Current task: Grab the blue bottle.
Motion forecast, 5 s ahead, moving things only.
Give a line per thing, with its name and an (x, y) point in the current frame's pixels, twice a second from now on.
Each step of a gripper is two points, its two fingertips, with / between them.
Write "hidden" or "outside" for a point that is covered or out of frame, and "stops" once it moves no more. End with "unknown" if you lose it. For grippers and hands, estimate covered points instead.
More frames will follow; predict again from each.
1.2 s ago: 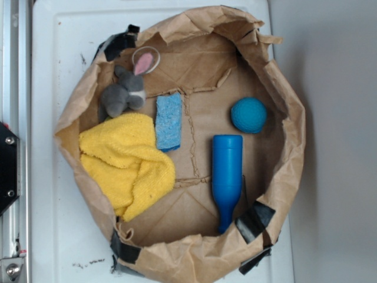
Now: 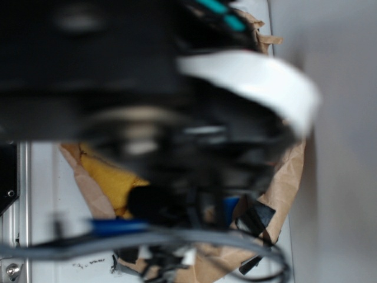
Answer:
blue plastic bottle: (227, 179) (227, 179) (227, 179) (227, 179) (227, 179) (227, 179) (228, 180) (227, 179) (226, 179) (222, 169) (223, 142)
black robot gripper: (156, 236)/(218, 227) (208, 225)/(274, 229) (209, 215)/(274, 227) (193, 190)/(256, 202) (192, 183)/(254, 193) (190, 176)/(253, 185) (192, 172)/(254, 179) (195, 178)/(252, 178) (202, 180)/(245, 175) (201, 169)/(234, 154) (192, 149)/(214, 119)

